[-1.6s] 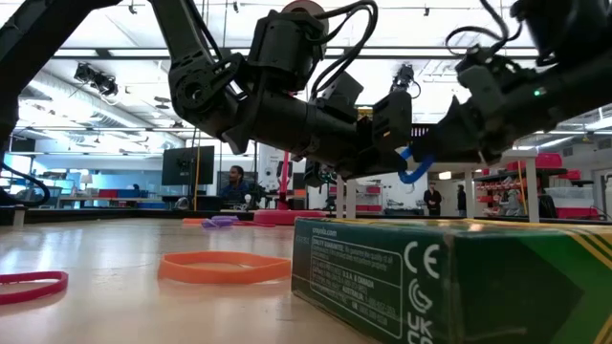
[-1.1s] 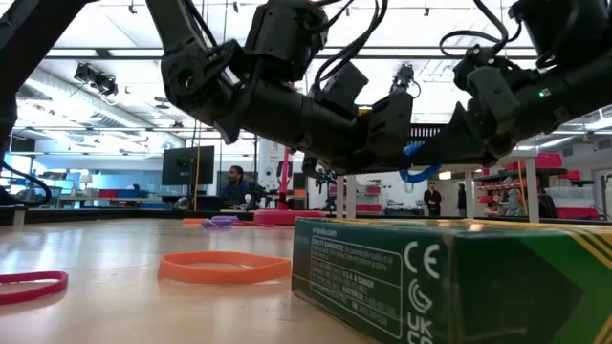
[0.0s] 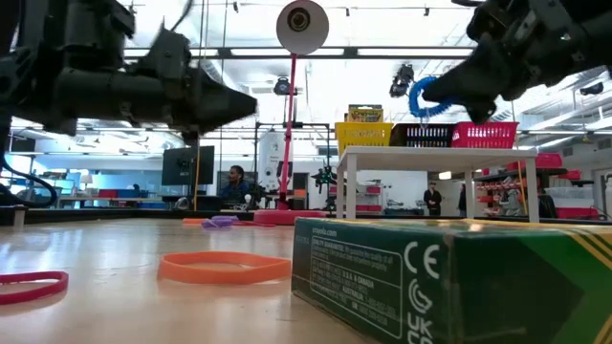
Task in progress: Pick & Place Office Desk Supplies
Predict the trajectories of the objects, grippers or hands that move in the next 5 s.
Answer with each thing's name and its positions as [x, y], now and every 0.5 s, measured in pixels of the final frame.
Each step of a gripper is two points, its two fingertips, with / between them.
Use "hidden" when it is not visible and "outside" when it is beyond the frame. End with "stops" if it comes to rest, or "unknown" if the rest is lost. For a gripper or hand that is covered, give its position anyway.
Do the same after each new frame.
blue coil bracelet: [430, 97] [441, 77] [447, 67] hidden hidden hidden hidden hidden hidden hidden hidden
robot's left gripper: [257, 110]/[258, 103] [240, 108]/[242, 104] [240, 108]/[242, 104] [240, 109]/[242, 105] [240, 109]/[242, 105] [240, 109]/[242, 105] [252, 122]/[253, 118] [271, 110]/[271, 109] [172, 115]/[167, 107] outside outside
robot's right gripper: [424, 92]/[423, 95] [412, 66]/[413, 66] [453, 98]/[454, 98] [481, 130]/[482, 129] [482, 131]/[486, 129] [485, 109]/[487, 109] [448, 97]/[448, 97] [448, 117]/[447, 118] [443, 128]/[443, 128] stops

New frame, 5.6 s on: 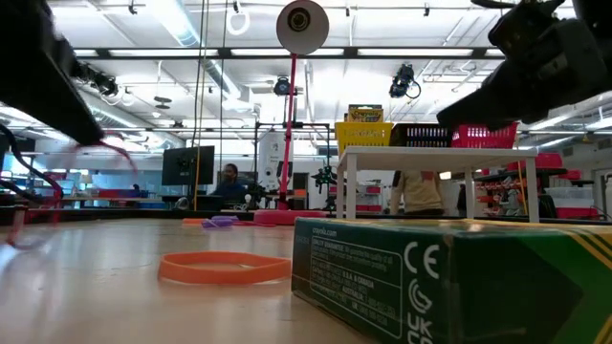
red rubber band: [67, 193] [260, 134] [345, 136] [374, 135] [379, 121] [393, 100] [407, 79] [416, 88] hidden hidden [419, 111]
robot's left gripper: [102, 140]/[102, 140] [271, 88]/[271, 88] [356, 103]/[356, 103] [379, 90]/[379, 90] [379, 91]/[379, 91] [331, 109]/[329, 92] [300, 134]/[300, 122] [302, 122]/[300, 109] stops
robot's right gripper: [439, 117]/[439, 117] [437, 106]/[437, 107] [432, 89]/[429, 98] [394, 105]/[387, 105] [370, 102]/[368, 100] [380, 91]/[380, 91] [403, 63]/[403, 63] [414, 89]/[414, 89] [409, 130]/[409, 130] [417, 133]/[415, 123] [416, 104]/[422, 100]

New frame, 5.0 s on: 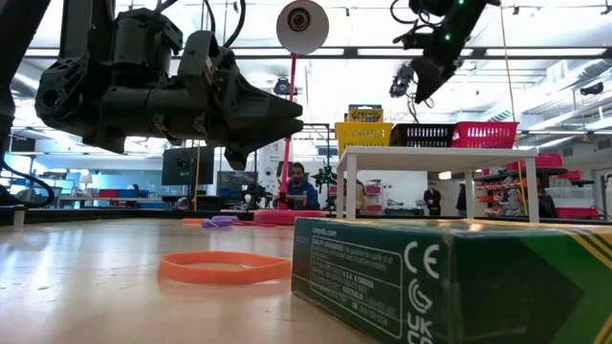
red rubber band: [419, 111] [409, 125] [406, 123] hidden hidden hidden hidden hidden hidden hidden hidden
purple coil bracelet: [217, 224] [217, 224] [217, 224] [217, 224] [217, 224] [217, 224] [217, 224] [217, 224] [217, 224] [209, 224] [243, 193]
robot's left gripper: [302, 126]/[302, 112] [302, 126]/[302, 111] [302, 126]/[302, 111] [302, 127]/[302, 111] [302, 126]/[301, 110] [302, 128]/[302, 113] [279, 131]/[279, 131] [222, 182]/[225, 181] [199, 209]/[210, 207] [202, 226]/[207, 226] [227, 184]/[228, 184]
robot's right gripper: [416, 104]/[422, 100] [414, 125]/[424, 123] [415, 120]/[428, 122] [411, 120]/[430, 131] [415, 107]/[433, 120] [416, 112]/[422, 117] [424, 82]/[424, 82] [443, 87]/[443, 88] [462, 62]/[461, 62] [463, 54]/[463, 55] [457, 80]/[457, 81]

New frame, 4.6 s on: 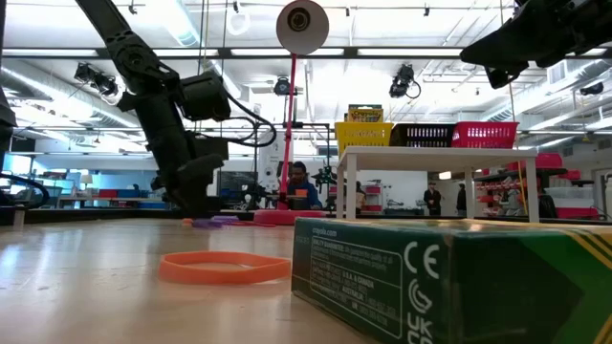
purple coil bracelet: [208, 224] [252, 185] [315, 163] [350, 152] [377, 142] [374, 137] [370, 131] [382, 122] [423, 91] [462, 80] [469, 119]
robot's left gripper: [201, 223]/[204, 223] [245, 171]/[246, 170] [302, 160]/[303, 159] [359, 132]/[360, 131] [361, 137]/[362, 136] [362, 128]/[363, 127] [347, 123]/[356, 120] [284, 127]/[288, 122] [276, 120]/[276, 119] [300, 99]/[300, 98] [299, 109]/[299, 108]
robot's right gripper: [463, 55]/[463, 55] [451, 94]/[451, 95] [426, 129]/[426, 129] [408, 127]/[408, 132] [402, 113]/[402, 132] [377, 127]/[377, 146] [378, 122]/[377, 123] [386, 121]/[386, 123] [431, 78]/[431, 79] [463, 78]/[464, 78] [468, 118]/[469, 118]

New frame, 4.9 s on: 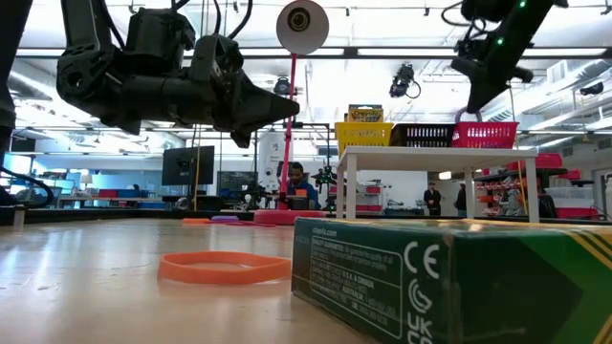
robot's left gripper: [299, 109]/[299, 108] [299, 110]/[299, 109] [299, 113]/[299, 110] [295, 135]/[295, 134] [313, 162]/[314, 160] [318, 176]/[320, 174] [351, 211]/[359, 207] [339, 232]/[349, 230] [361, 222]/[371, 218] [351, 241]/[360, 242] [344, 239]/[344, 239]
robot's right gripper: [468, 112]/[469, 112] [466, 128]/[469, 129] [469, 122]/[481, 122] [459, 84]/[460, 84] [443, 91]/[443, 91] [468, 102]/[467, 102] [467, 98]/[467, 98] [465, 96]/[465, 97] [465, 99]/[465, 99] stops

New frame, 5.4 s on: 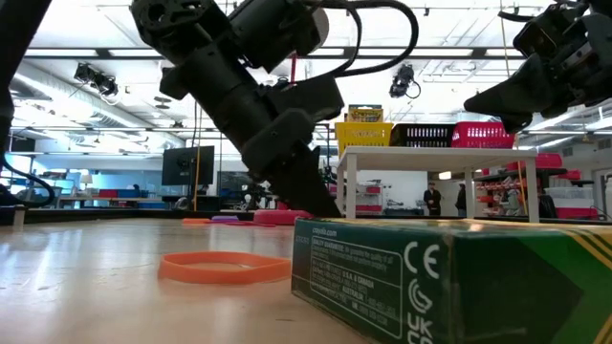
red rubber band: hidden hidden hidden hidden hidden hidden hidden hidden hidden [390, 201] [402, 145]
robot's left gripper: [339, 223]/[339, 223] [342, 172]/[342, 172] [339, 157]/[339, 157] [344, 149]/[344, 149] [331, 170]/[333, 169] [323, 178]/[325, 176] [310, 175]/[311, 173] [313, 170]/[314, 167] stops
robot's right gripper: [466, 103]/[465, 104] [469, 105]/[468, 105] [468, 117]/[468, 117] [459, 139]/[457, 141] [440, 181]/[427, 186] [437, 188]/[426, 192] [405, 246]/[397, 240] [397, 246]/[393, 242] [392, 221]/[391, 220] [390, 177]/[390, 177] [395, 99]/[395, 99]

